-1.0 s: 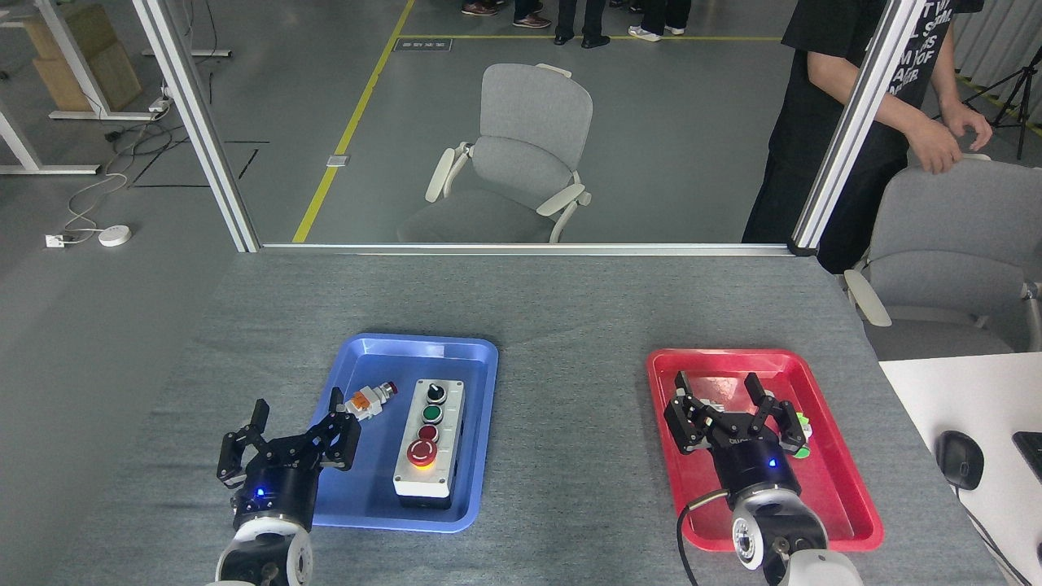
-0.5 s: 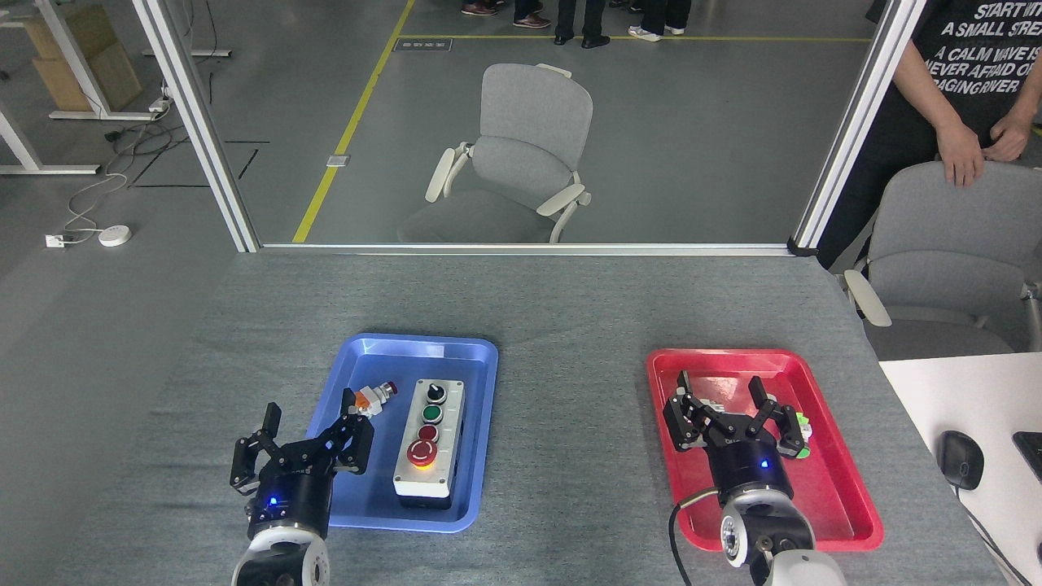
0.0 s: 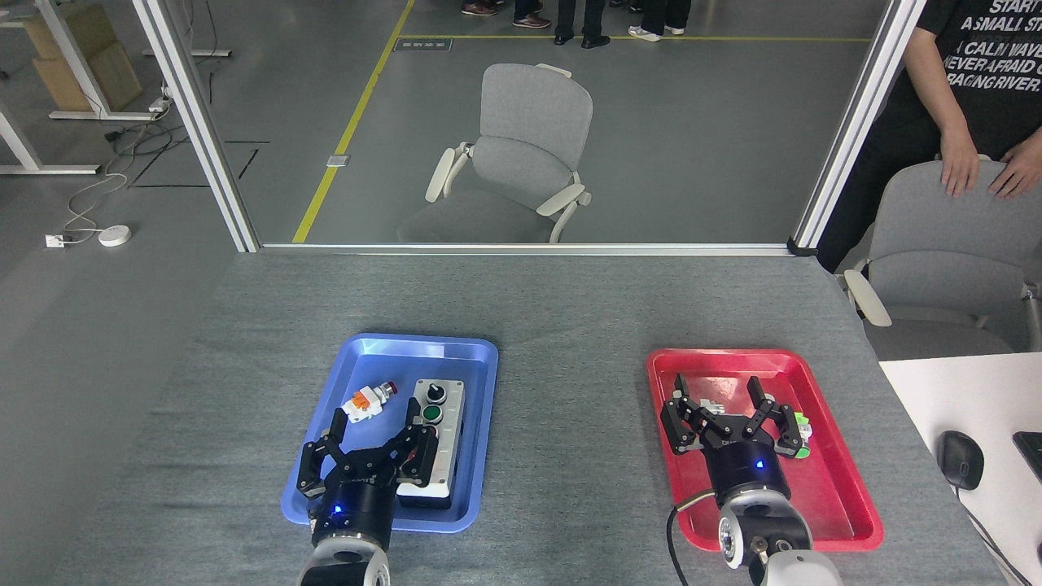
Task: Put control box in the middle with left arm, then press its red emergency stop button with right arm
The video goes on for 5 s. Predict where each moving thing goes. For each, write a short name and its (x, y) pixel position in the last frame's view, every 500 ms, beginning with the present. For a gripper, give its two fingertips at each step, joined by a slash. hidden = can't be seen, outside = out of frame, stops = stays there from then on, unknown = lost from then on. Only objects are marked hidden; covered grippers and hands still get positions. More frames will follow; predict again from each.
grey control box with buttons: (430, 441) (430, 441) (430, 441) (430, 441) (430, 441) (427, 437) (425, 420) (452, 398) (539, 425) (565, 434) (574, 430)
robot's left gripper: (339, 413)/(404, 401) (370, 463)/(439, 459) (382, 489)/(449, 487) (387, 469)/(452, 468) (388, 459)/(451, 460) (387, 451)/(446, 451) (412, 438)/(412, 438) (447, 400)/(447, 400) (529, 445)/(529, 445) (551, 442)/(551, 442) (539, 427)/(580, 451)
robot's right gripper: (747, 380)/(681, 379) (744, 376)/(678, 376) (747, 386)/(681, 386) (743, 389)/(677, 389) (739, 392)/(674, 392) (737, 401)/(672, 401) (746, 401)/(681, 400) (742, 401)/(677, 400) (741, 398)/(675, 397) (747, 405)/(682, 404) (748, 408)/(683, 408)

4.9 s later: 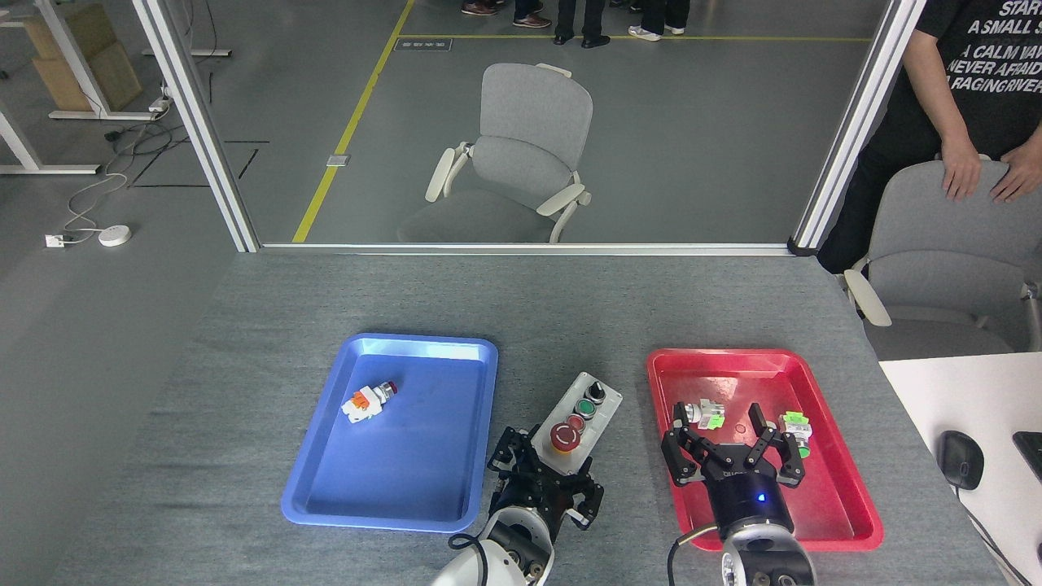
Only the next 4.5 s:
grey control box with buttons: (575, 428) (568, 442) (563, 451) stops
robot's left gripper: (540, 428)/(579, 450) (536, 428)/(586, 458) (535, 436)/(593, 465) (434, 419)/(500, 431) (343, 383)/(412, 379) (311, 376)/(382, 367) (310, 381)/(379, 368) stops
robot's right gripper: (748, 407)/(683, 407) (751, 412)/(686, 412) (690, 410)/(690, 410) (628, 423)/(628, 423) (566, 438)/(566, 438) (561, 458)/(561, 458) (580, 431)/(556, 439) (707, 396)/(642, 403) (785, 399)/(716, 399) (801, 402)/(731, 400)

